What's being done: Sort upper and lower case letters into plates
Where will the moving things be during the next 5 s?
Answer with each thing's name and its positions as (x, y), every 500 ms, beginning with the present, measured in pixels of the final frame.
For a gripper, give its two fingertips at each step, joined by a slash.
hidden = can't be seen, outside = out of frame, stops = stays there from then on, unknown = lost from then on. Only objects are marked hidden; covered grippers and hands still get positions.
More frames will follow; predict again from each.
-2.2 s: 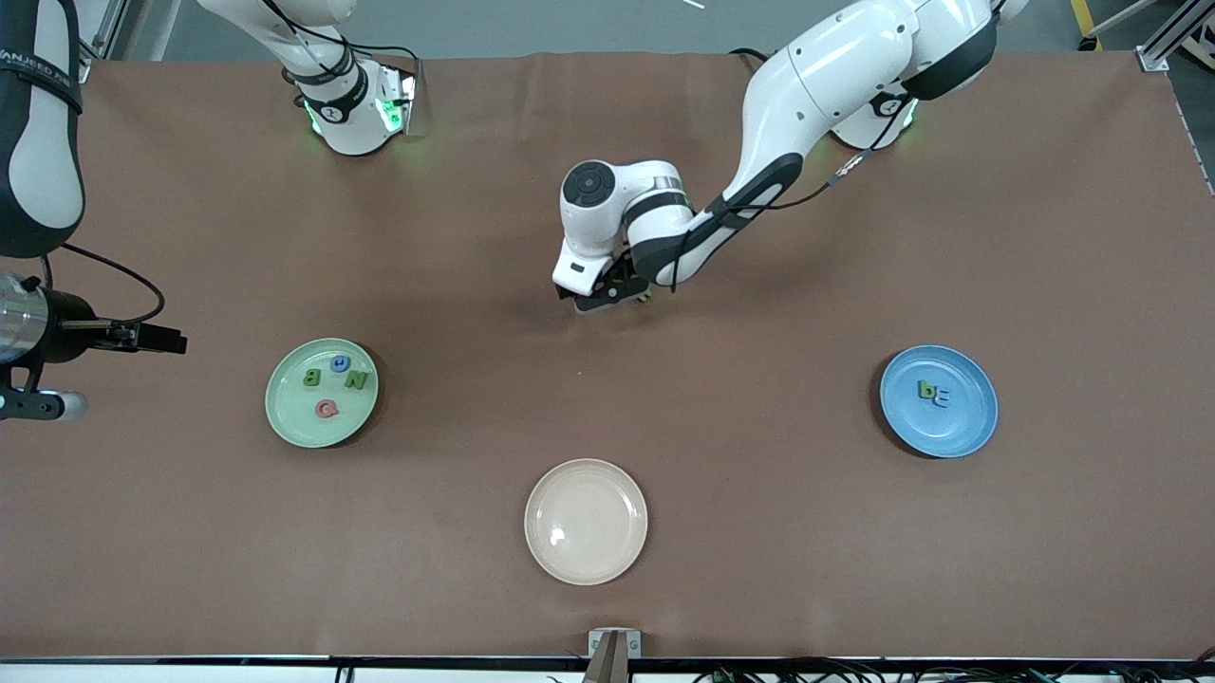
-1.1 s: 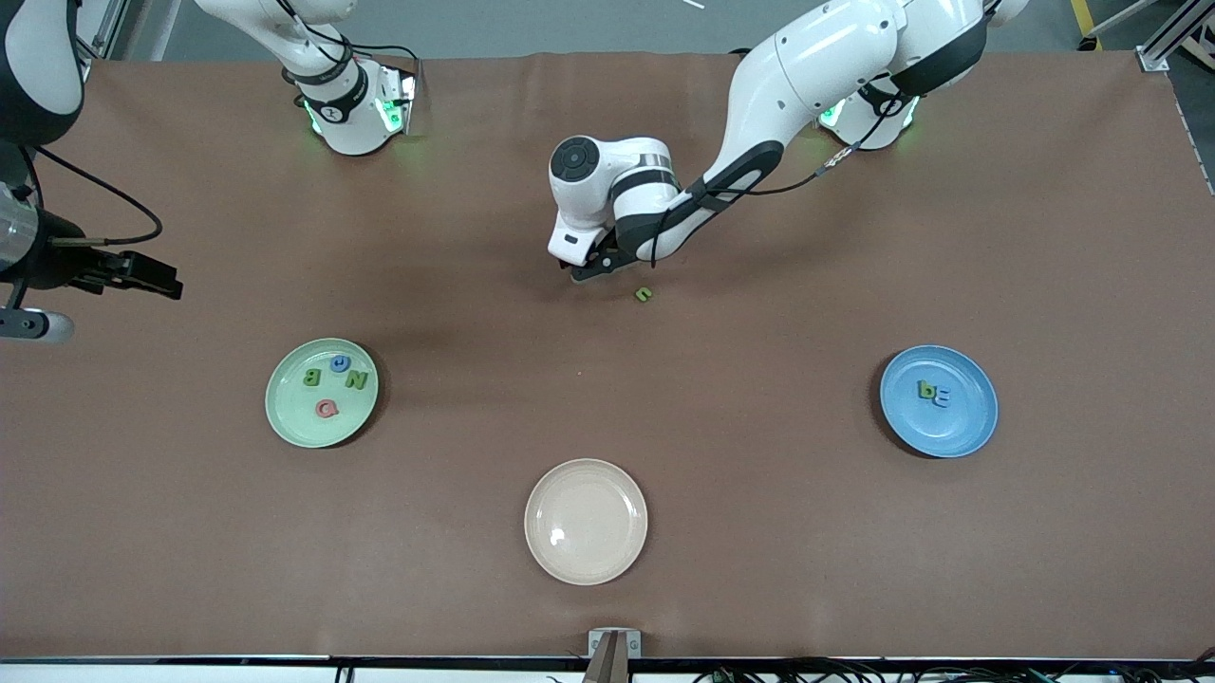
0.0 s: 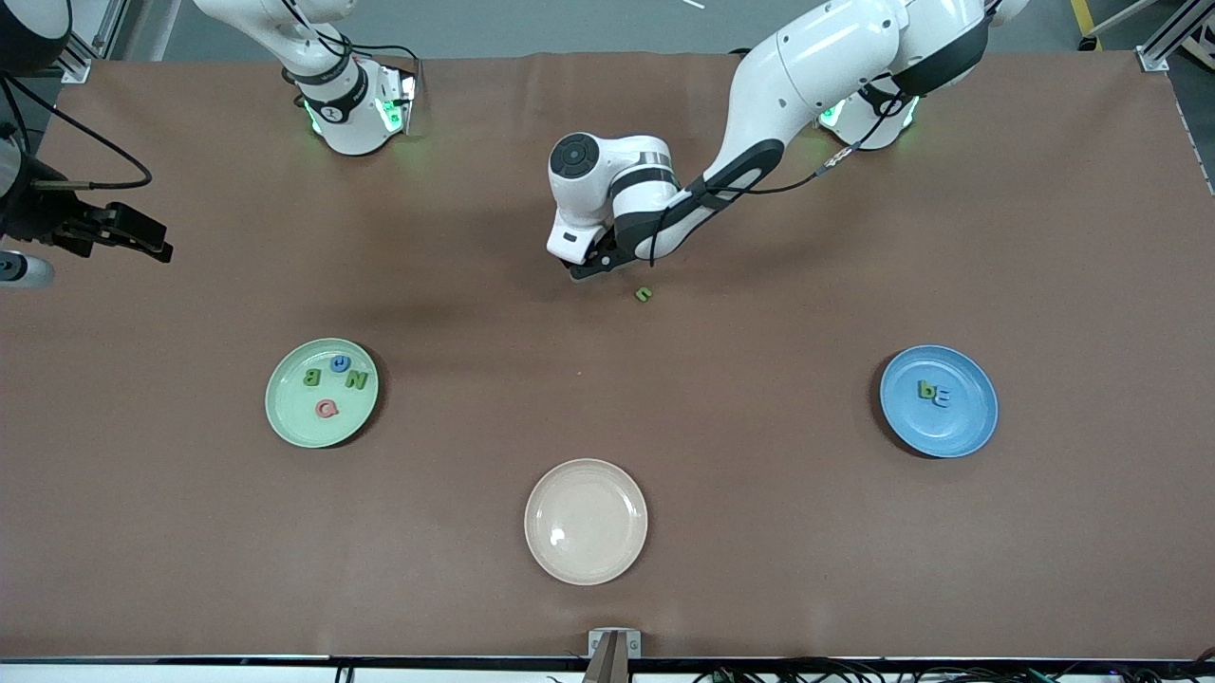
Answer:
robot's left gripper: (586, 265)/(610, 257) (594, 263)/(608, 258) (593, 263)/(607, 258) (594, 265)/(608, 261) (673, 268)/(688, 266) (793, 319)/(809, 320) (880, 354)/(897, 357) (929, 380)/(944, 384) (968, 397)/(983, 403) (958, 399)/(973, 405) (936, 390)/(984, 407)
robot's right gripper: (94, 251)/(167, 255) (88, 239)/(162, 243) (88, 233)/(162, 237) (91, 241)/(164, 242) (90, 240)/(164, 238) (94, 239)/(167, 237) (95, 239)/(168, 236) (90, 238)/(164, 237) stops

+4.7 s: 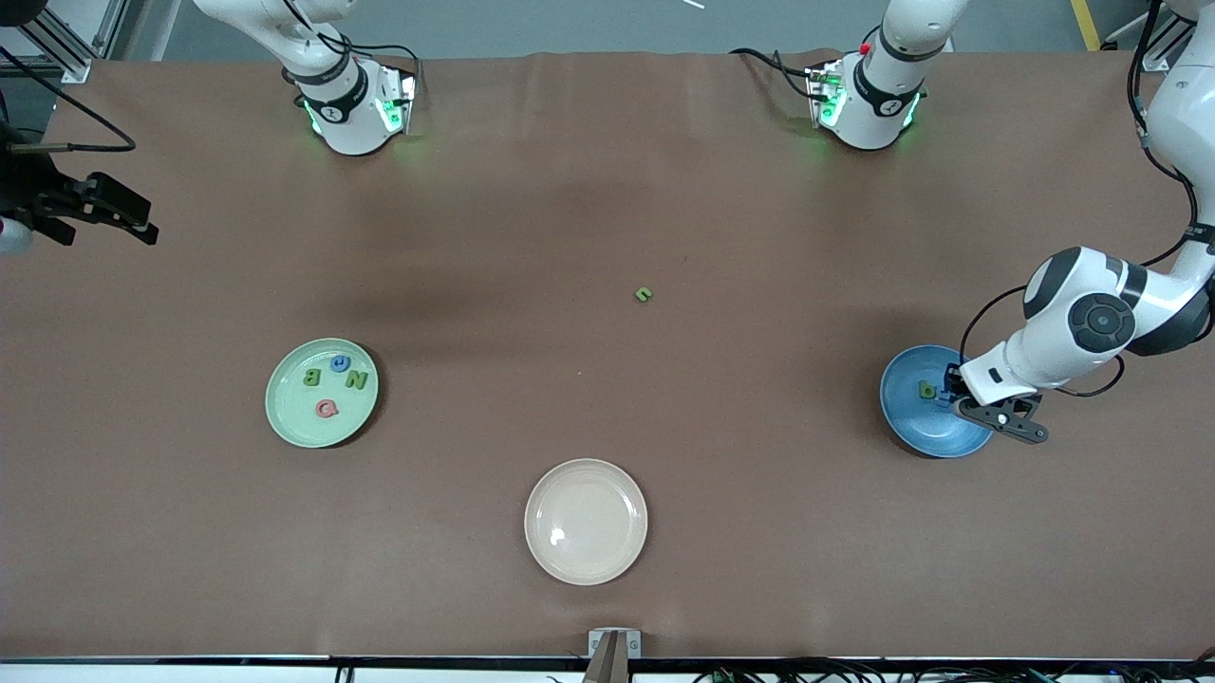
robot's left gripper: (956, 399)/(977, 407) (920, 376)/(976, 392) (795, 325)/(855, 325) (674, 268)/(727, 255) (639, 277)/(689, 262) (619, 290)/(665, 274) (620, 297)/(663, 282) (624, 297)/(660, 285) (631, 298)/(657, 289) (632, 298)/(652, 290) (635, 297)/(647, 292)

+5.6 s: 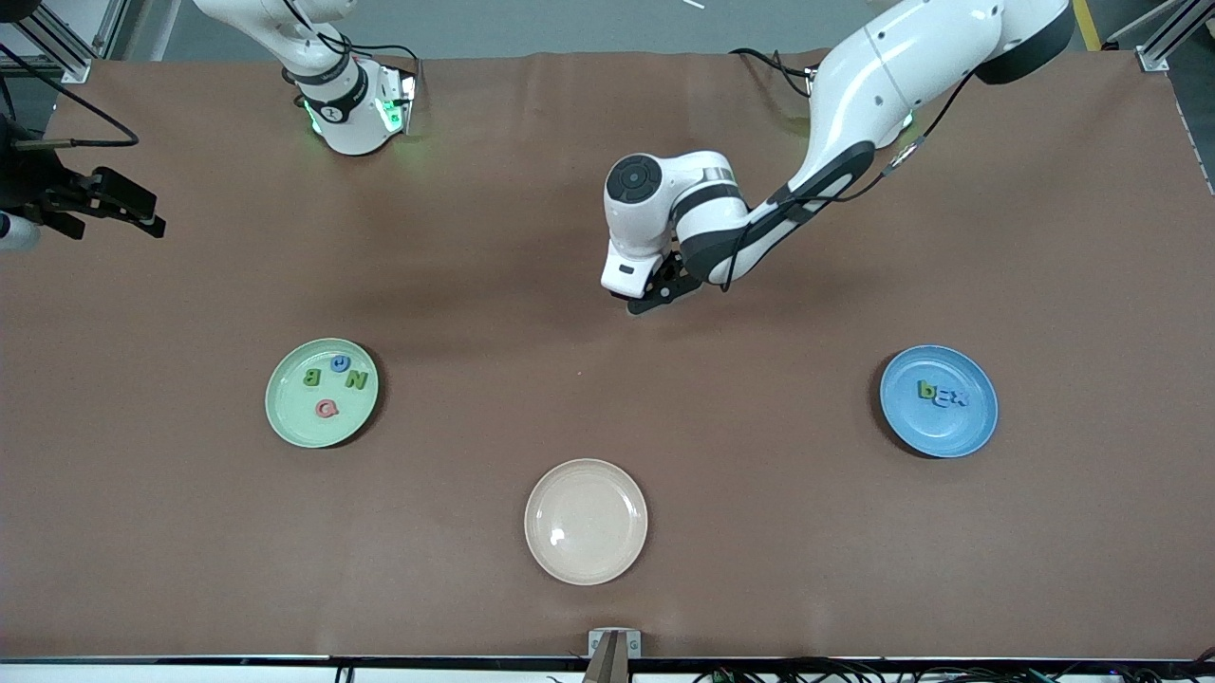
robot's left gripper: (641, 298)/(653, 293) (720, 308)/(736, 303) (833, 337)/(850, 336) (879, 364)/(895, 365) (906, 377)/(921, 380) (899, 379)/(913, 383) (892, 380)/(930, 390) (896, 376)/(949, 386) (922, 361)/(978, 372) (962, 322)/(1026, 324) (1025, 295)/(1094, 292)

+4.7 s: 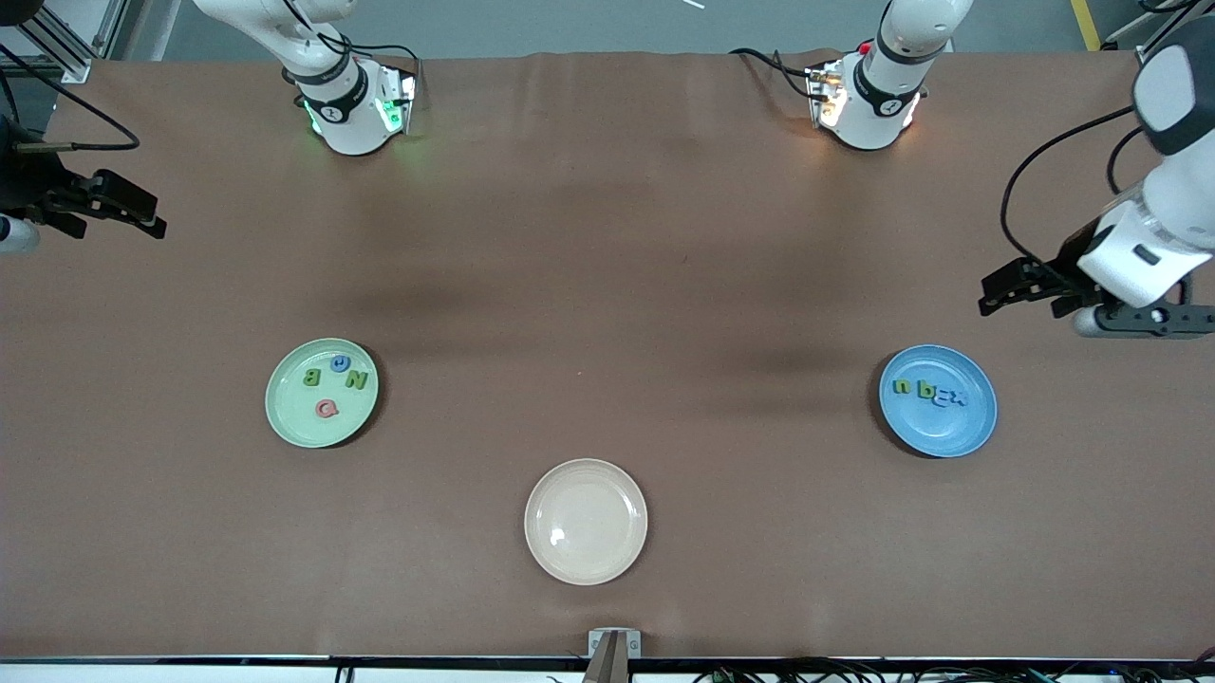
robot's left gripper: (984, 311)/(1051, 312) (1031, 283)/(1100, 281) (1061, 278)/(1134, 275) (1074, 291)/(1145, 289) (1077, 293)/(1147, 294) (1072, 285)/(1150, 286) (1071, 280)/(1151, 280) (1072, 281)/(1153, 280) (1077, 287)/(1157, 284) (1059, 291)/(1141, 288) (1058, 290)/(1142, 286)

